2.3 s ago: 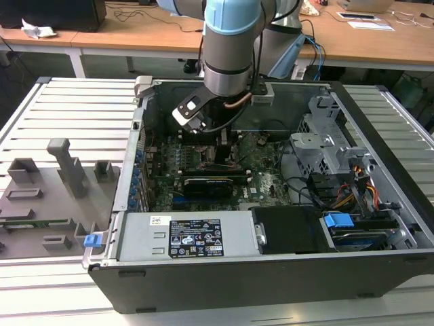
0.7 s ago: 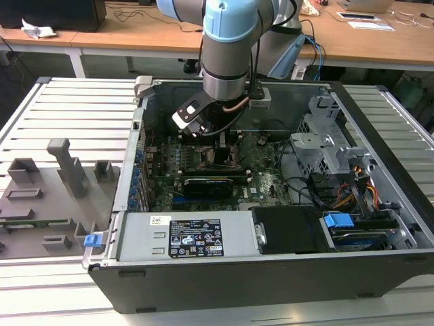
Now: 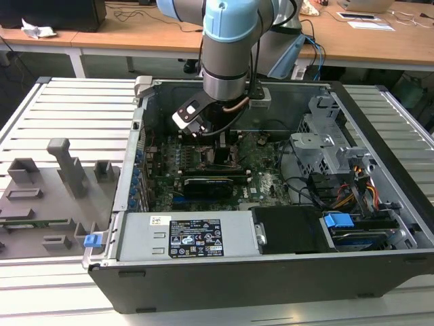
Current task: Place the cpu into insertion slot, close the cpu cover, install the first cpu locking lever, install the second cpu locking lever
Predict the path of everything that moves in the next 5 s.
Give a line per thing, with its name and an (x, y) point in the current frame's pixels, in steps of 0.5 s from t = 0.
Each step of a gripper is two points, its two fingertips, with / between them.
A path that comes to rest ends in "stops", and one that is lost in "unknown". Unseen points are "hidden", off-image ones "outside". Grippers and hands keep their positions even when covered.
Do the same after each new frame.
gripper: (219, 165)/(218, 151) (219, 166)/(218, 149) (220, 163)/(218, 147) (219, 157)/(219, 154) (219, 155)/(219, 155) (219, 154)/(219, 154) (219, 153)/(219, 152) stops

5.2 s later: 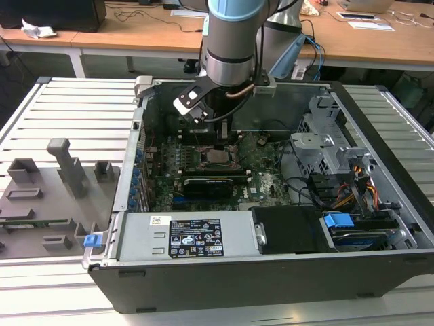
gripper: (219, 150)/(219, 149) (219, 149)/(219, 149) (219, 148)/(219, 148) (220, 146)/(220, 146) (220, 145)/(220, 145) (220, 144)/(220, 144) (220, 143)/(220, 143) (220, 142)/(220, 142) stops

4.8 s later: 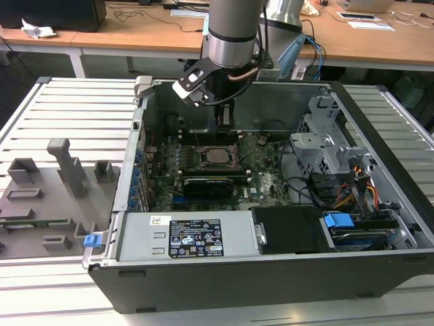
gripper: (220, 139)/(220, 139) (220, 138)/(220, 138) (221, 134)/(221, 134) (225, 133)/(225, 133) (236, 134)/(236, 134) (239, 135)/(239, 134) (241, 135)/(241, 135) (243, 135)/(243, 135) (248, 135)/(248, 135) (255, 136)/(255, 136) (260, 138)/(260, 137)

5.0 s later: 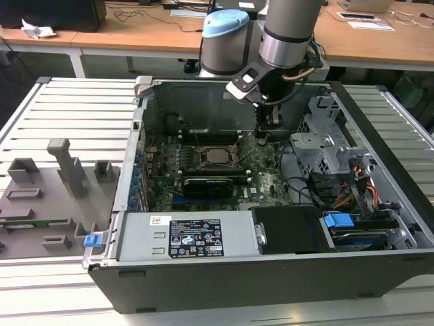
metal CPU socket cover: (243, 148) (243, 148) (242, 148) (239, 147) (238, 146) (237, 146) (236, 146) (235, 146) stops
gripper: (260, 138)/(260, 137) (263, 140)/(263, 140) (259, 142)/(259, 141) (255, 142)/(255, 141) (253, 142)/(253, 141) (252, 142)/(252, 141) (251, 142)/(251, 141) (250, 142)/(250, 141) (249, 142)/(249, 141) (247, 142)/(247, 141) (244, 142)/(244, 141)

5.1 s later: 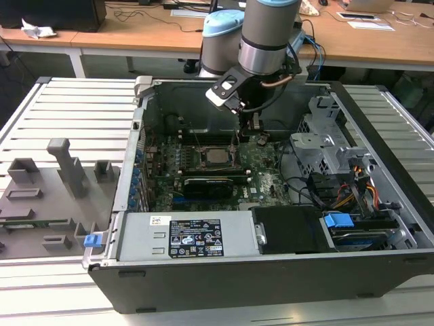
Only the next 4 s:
metal CPU socket cover: (233, 146) (229, 149) (226, 151) (222, 154) (219, 156) stops
gripper: (243, 142)/(243, 141) (240, 142)/(240, 142) (234, 144)/(234, 144) (229, 147)/(229, 147) (226, 148)/(226, 148) (222, 148)/(222, 148) (220, 149)/(220, 149) (213, 154)/(213, 153) (212, 155)/(212, 155)

